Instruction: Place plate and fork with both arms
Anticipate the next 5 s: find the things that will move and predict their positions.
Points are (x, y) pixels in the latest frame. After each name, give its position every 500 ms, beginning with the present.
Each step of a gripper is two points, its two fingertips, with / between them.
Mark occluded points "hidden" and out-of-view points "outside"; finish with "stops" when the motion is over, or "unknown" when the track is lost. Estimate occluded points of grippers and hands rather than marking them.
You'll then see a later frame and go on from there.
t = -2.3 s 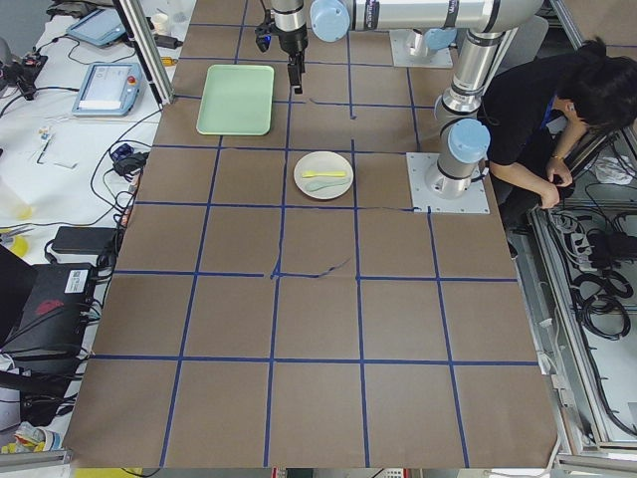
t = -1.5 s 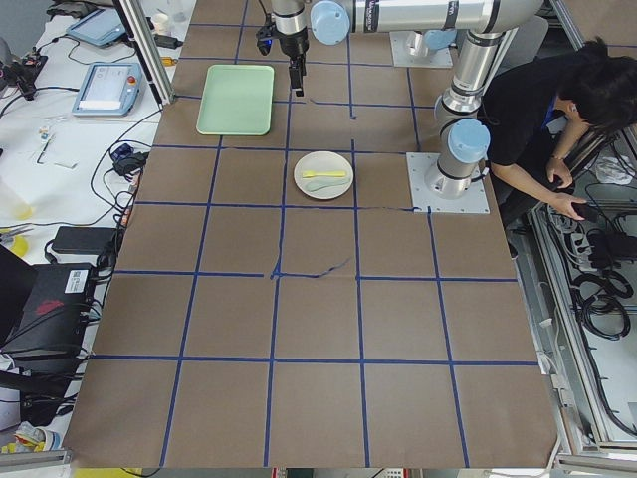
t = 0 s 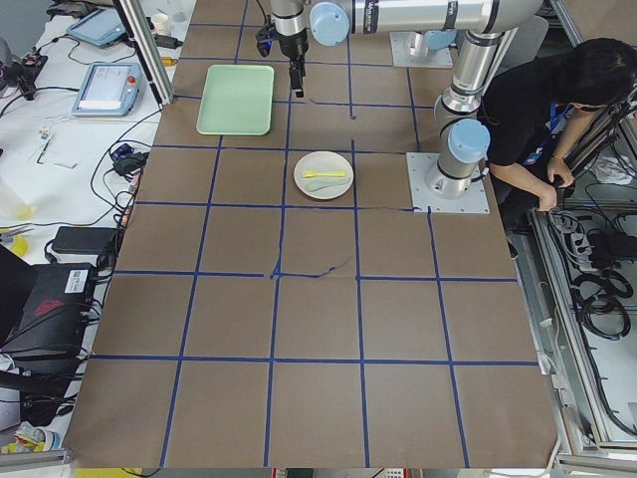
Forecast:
white round plate: (323, 175) (323, 175) (323, 175) (323, 175) (323, 175) (323, 175) (323, 175) (323, 175) (323, 175) (318, 170) (295, 146)
robot's left gripper: (300, 97)/(301, 78) (303, 101)/(304, 82) (303, 103)/(304, 84) (303, 103)/(304, 83) (302, 108)/(302, 88) (302, 152)/(299, 130) (320, 195)/(316, 173) (330, 202)/(327, 182) (333, 205)/(331, 188) (330, 200)/(330, 198) (321, 189)/(321, 188)

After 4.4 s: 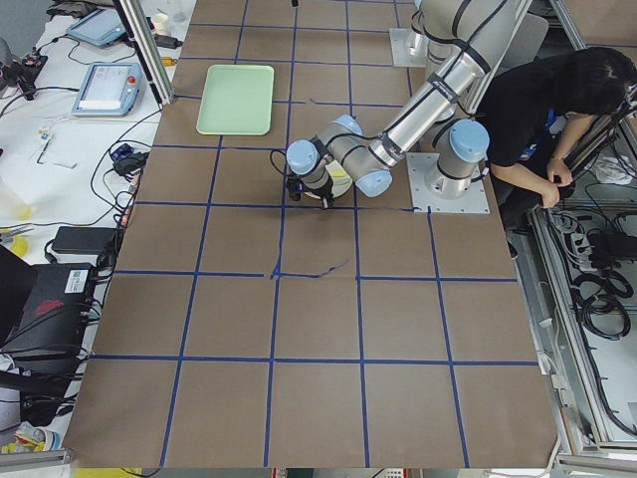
white round plate: (323, 175) (301, 152) (278, 129) (255, 106) (242, 95) (233, 89) stops
robot's left gripper: (332, 201)/(331, 197) (325, 194)/(324, 193) (306, 171)/(306, 170) (267, 132)/(267, 131) (241, 112)/(241, 111) (237, 109)/(237, 108) (237, 108)/(237, 107) (236, 118)/(236, 99) (248, 144)/(248, 121) (259, 156)/(261, 133) (260, 156)/(262, 133)
robot's right gripper: (294, 6)/outside (293, 6)/outside (293, 6)/outside (293, 6)/outside (292, 6)/outside (292, 6)/outside (290, 6)/outside (265, 23)/(264, 8) (247, 52)/(248, 43) (241, 79)/(242, 72) (241, 89)/(242, 81)

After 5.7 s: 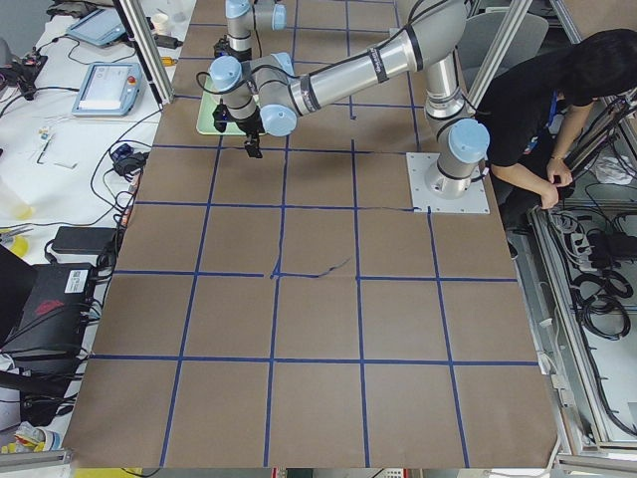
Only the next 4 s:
robot's left gripper: (260, 157)/(262, 134) (259, 160)/(262, 137) (260, 158)/(262, 135) (261, 155)/(264, 131) (266, 153)/(268, 130) (263, 149)/(265, 125) (267, 141)/(269, 119) (290, 112)/(288, 92) (298, 102)/(297, 82)
robot's right gripper: (243, 95)/(244, 89) (242, 93)/(243, 89) (236, 78)/(237, 74) (236, 67)/(236, 63) (244, 74)/(244, 71) (245, 65)/(246, 55) (268, 25)/(269, 11) (295, 3)/outside (302, 3)/outside

